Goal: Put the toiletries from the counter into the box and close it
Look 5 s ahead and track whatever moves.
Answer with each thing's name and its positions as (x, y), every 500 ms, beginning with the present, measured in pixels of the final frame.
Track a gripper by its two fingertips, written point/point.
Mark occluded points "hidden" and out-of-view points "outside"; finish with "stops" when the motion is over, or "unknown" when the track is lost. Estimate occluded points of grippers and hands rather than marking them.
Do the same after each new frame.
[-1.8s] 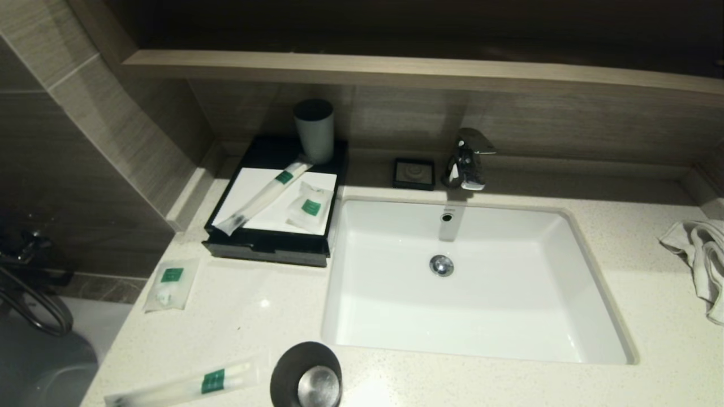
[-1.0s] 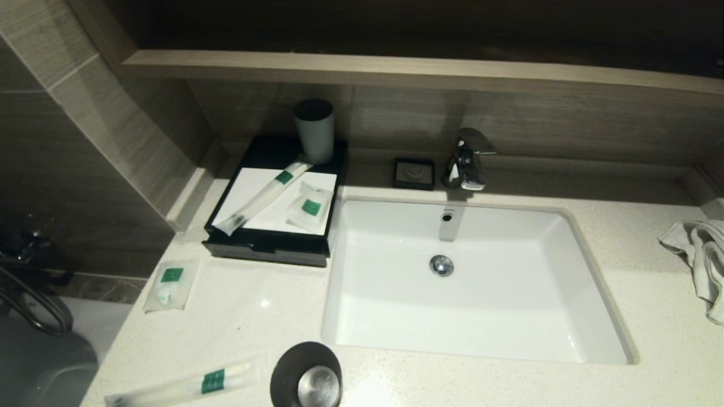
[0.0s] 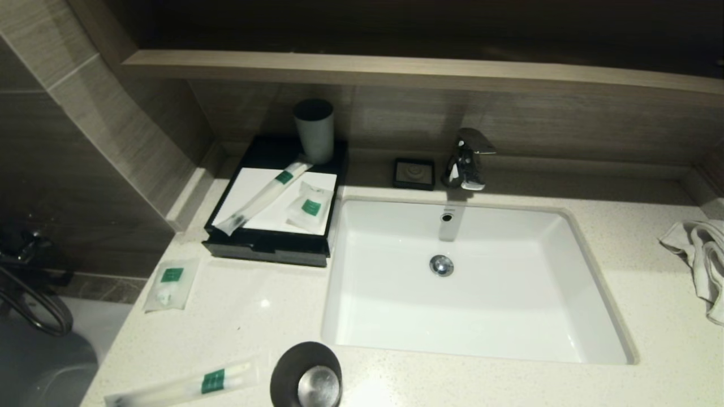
robot's left gripper: outside outside outside outside outside (60, 285)/(63, 285) (114, 289)/(116, 289) (166, 264)/(168, 264) (205, 269)/(207, 269) (224, 271)/(225, 271) (237, 268)/(238, 269)

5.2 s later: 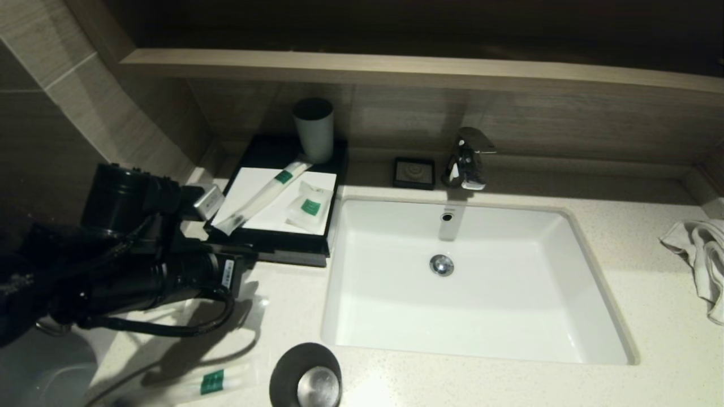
robot's left gripper: (240, 266)/(242, 266) (251, 260)/(253, 260) (256, 256)/(257, 256) (258, 254)/(259, 254) (260, 252)/(261, 252) (262, 250)/(263, 251) stops

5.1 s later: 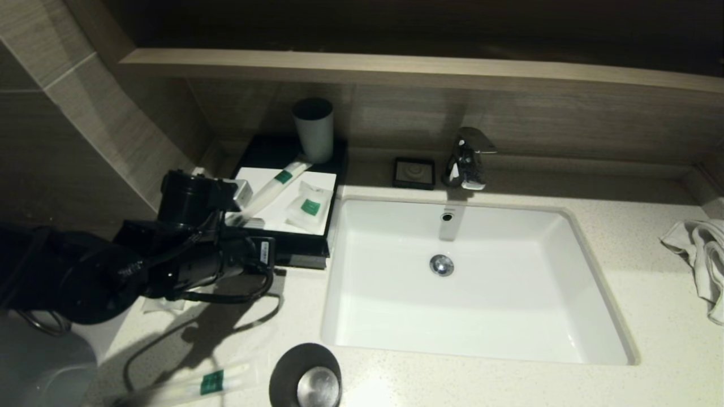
black box drawer: (271, 224) (270, 227) (269, 233) (266, 241) (266, 243) (266, 243) (266, 243) (266, 243) (266, 244) (264, 250) (262, 256)
robot's left gripper: (265, 249)/(267, 249) (264, 252)/(265, 252) (258, 259)/(260, 259) (251, 269)/(252, 269) (243, 274)/(245, 274) (247, 260)/(249, 260) (255, 259)/(256, 259) (257, 263)/(259, 263) (256, 268)/(257, 268) (254, 276)/(255, 276) (251, 283)/(252, 284)

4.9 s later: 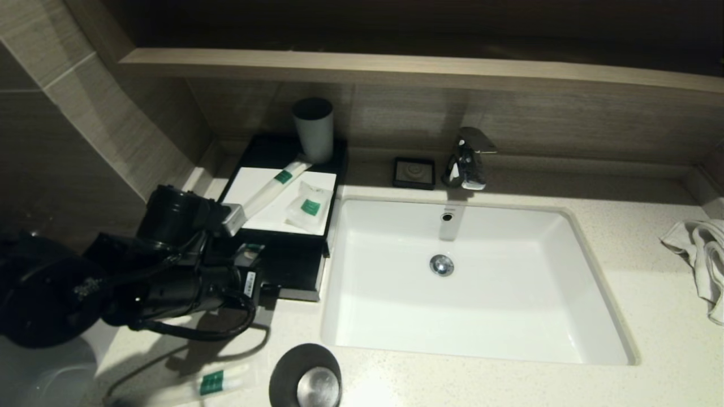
black box drawer: (262, 254) (260, 260) (258, 268) (256, 275) stops
short toiletry packet with green label: (250, 251) (247, 258) (244, 267) (242, 273) stops
robot's left gripper: (252, 282)/(253, 282) (249, 288)/(250, 288) (246, 298)/(247, 298) (241, 303)/(243, 303) (240, 301)/(241, 301) (241, 283)/(242, 283) (236, 264)/(238, 265) (233, 223)/(234, 223) (226, 202)/(227, 203) (221, 195)/(222, 195) (218, 206)/(220, 206)

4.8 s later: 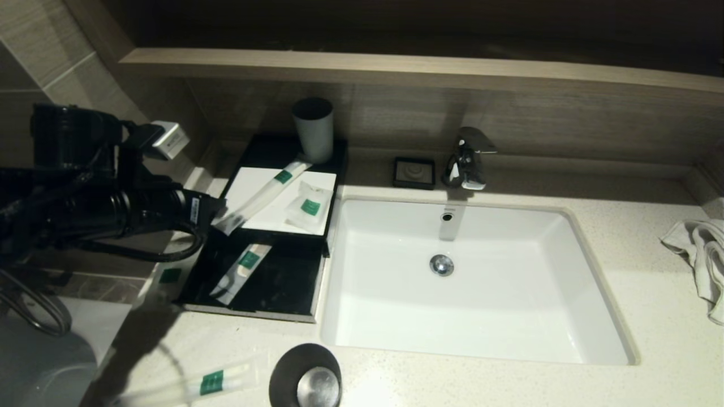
robot's left gripper: (219, 202)/(220, 202) (220, 206)/(222, 206) (212, 210)/(241, 220) (209, 208)/(250, 223) (213, 211)/(258, 229) (214, 211)/(261, 231) stops

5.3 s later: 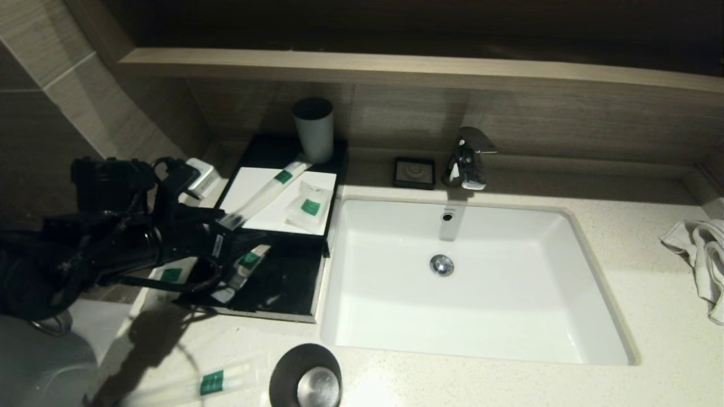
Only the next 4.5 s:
long toothbrush packet with green label: (262, 197) (264, 196) (265, 193) (255, 181) (228, 187) (204, 198) (175, 212) (149, 249) (141, 280) (156, 289)
robot's left gripper: (220, 212)/(263, 236) (236, 220)/(249, 226) (240, 217)/(241, 218) (231, 207)/(233, 207) (203, 213)/(205, 213) (174, 223)/(176, 223) (132, 239)/(134, 240) (86, 292)/(89, 292) (76, 331)/(78, 332) (97, 336)/(99, 336)

